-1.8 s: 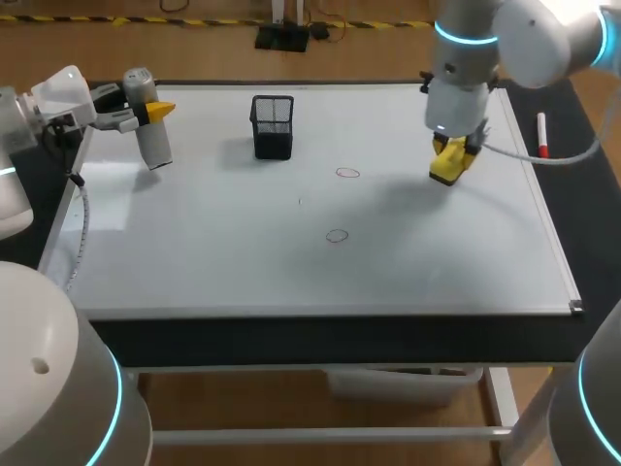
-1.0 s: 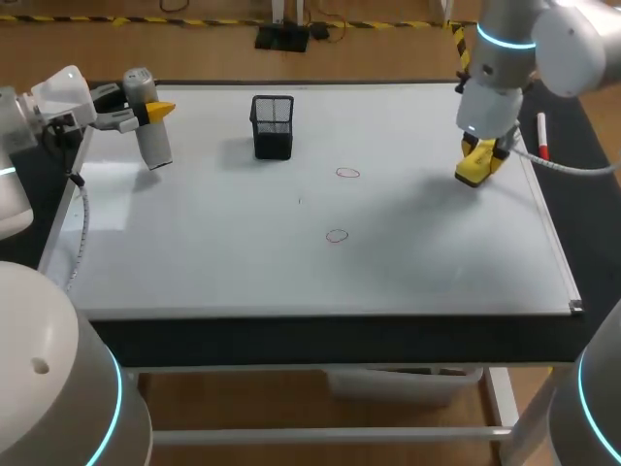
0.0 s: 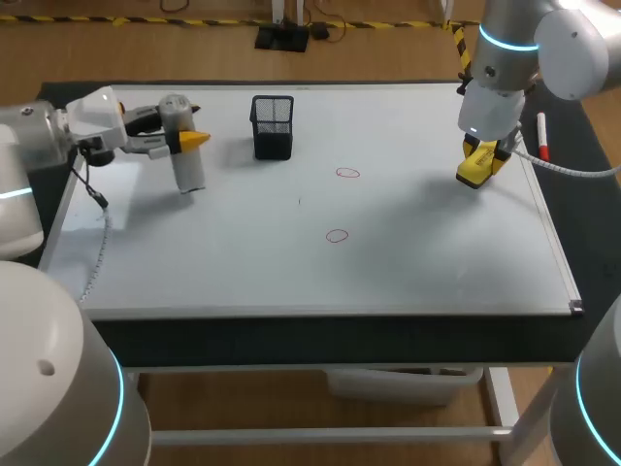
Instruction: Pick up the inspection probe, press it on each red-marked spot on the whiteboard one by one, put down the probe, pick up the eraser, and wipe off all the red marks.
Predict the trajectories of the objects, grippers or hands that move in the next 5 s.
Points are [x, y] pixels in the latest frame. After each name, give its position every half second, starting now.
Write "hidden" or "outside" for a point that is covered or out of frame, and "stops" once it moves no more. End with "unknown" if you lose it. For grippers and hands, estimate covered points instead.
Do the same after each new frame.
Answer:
gray cylindrical inspection probe: [183, 144] [238, 155] [286, 147] [327, 139] [340, 135] [346, 132] [351, 130] [351, 131] [348, 130] [314, 133] [280, 136]
robot's left gripper: [195, 120] [250, 132] [302, 124] [344, 117] [366, 109] [369, 108] [367, 109] [367, 110] [364, 108] [346, 99] [305, 106]

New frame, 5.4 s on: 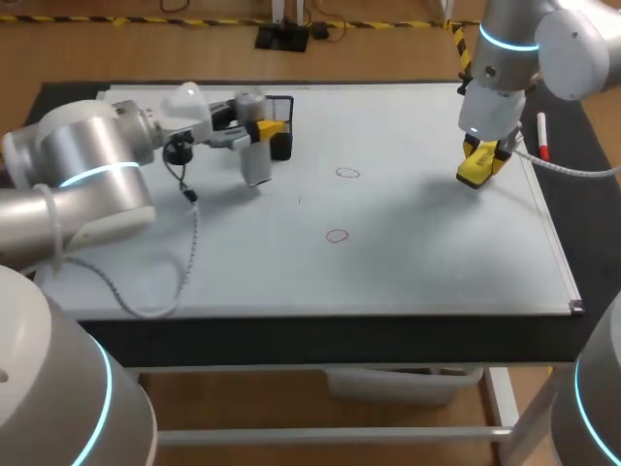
gray cylindrical inspection probe: [253, 138] [226, 142] [198, 147] stops
yellow whiteboard eraser: [481, 162] [481, 162] [481, 162] [437, 158] [393, 155] [361, 155] [348, 160] [335, 165] [334, 168] [343, 166] [357, 163]
robot's left gripper: [264, 112] [223, 118] [208, 120] stops
robot's right gripper: [484, 163] [484, 163] [484, 163] [457, 155] [399, 153] [349, 152] [335, 158] [333, 164] [335, 167] [342, 166] [363, 165]

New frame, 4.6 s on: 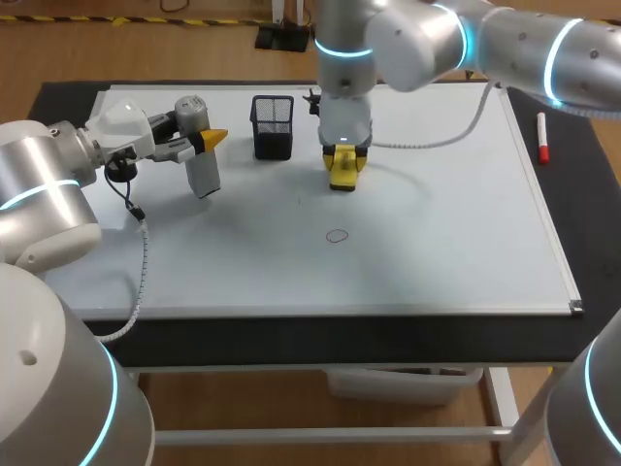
gray cylindrical inspection probe: [198, 147] [198, 147] [198, 147] [198, 147] [198, 147] [201, 147] [214, 151] [262, 170] [315, 183] [332, 189] [336, 195]
yellow whiteboard eraser: [344, 165] [360, 163] [392, 157] [433, 149] [471, 147] [480, 149] stops
robot's left gripper: [207, 121] [207, 121] [207, 121] [207, 121] [207, 121] [207, 121] [223, 126] [274, 144] [332, 161] [350, 169] [356, 176]
robot's right gripper: [346, 166] [366, 165] [380, 151] [432, 141] [475, 148] [484, 149] stops

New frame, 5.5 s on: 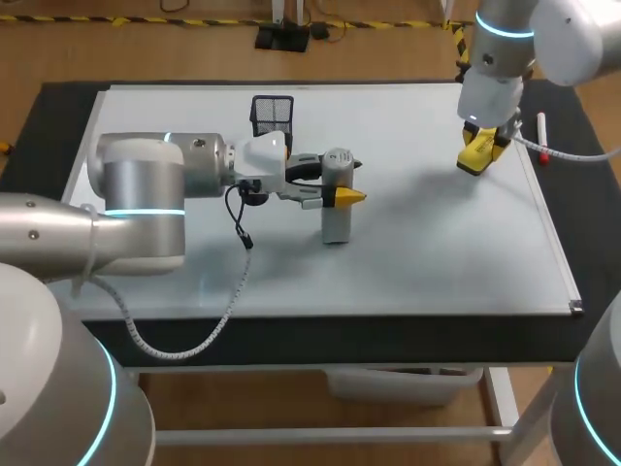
gray cylindrical inspection probe: [337, 196] [335, 196] [333, 194] [311, 173] [268, 161] [229, 150] [205, 148] [193, 146] stops
yellow whiteboard eraser: [480, 149] [480, 149] [480, 149] [480, 149] [480, 149] [480, 149] [480, 149] [479, 149] [450, 159] [403, 175] [358, 198]
robot's left gripper: [355, 178] [353, 178] [350, 175] [328, 153] [282, 138] [241, 126] [216, 123] [199, 121] stops
robot's right gripper: [484, 149] [484, 149] [484, 149] [484, 149] [484, 149] [484, 149] [484, 149] [484, 149] [459, 145] [401, 167] [358, 197]

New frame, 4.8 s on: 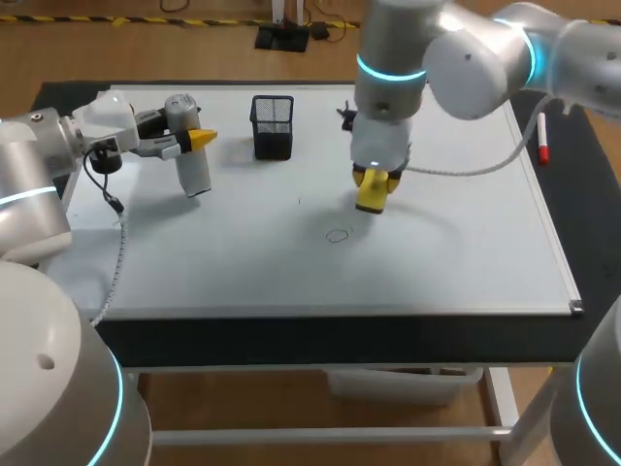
yellow whiteboard eraser: [375, 185] [334, 215] [317, 227] [317, 229] [327, 230] [346, 230] [362, 226] [388, 199] [406, 182] [408, 181] [399, 154]
robot's right gripper: [376, 185] [334, 214] [317, 229] [318, 232] [327, 230] [351, 231] [364, 231] [388, 199] [412, 179] [412, 180] [404, 153]

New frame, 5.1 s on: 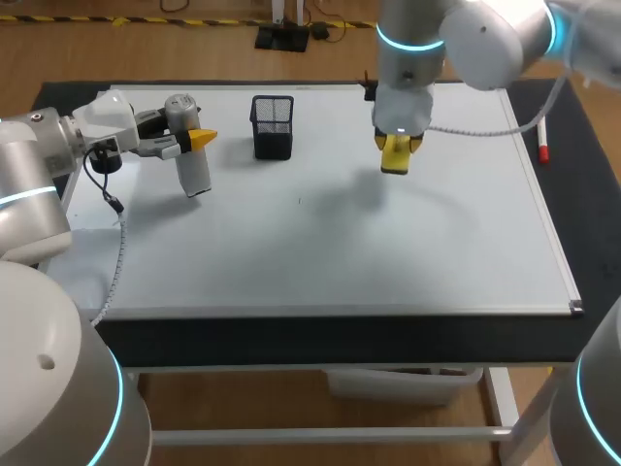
yellow whiteboard eraser: [397, 149] [384, 121] [369, 104] [362, 106] [356, 107] [351, 109] [352, 112] stops
robot's right gripper: [399, 147] [386, 119] [371, 101] [356, 100] [352, 103] [353, 107] [354, 110] [356, 112] [368, 103] [390, 87] [410, 63]

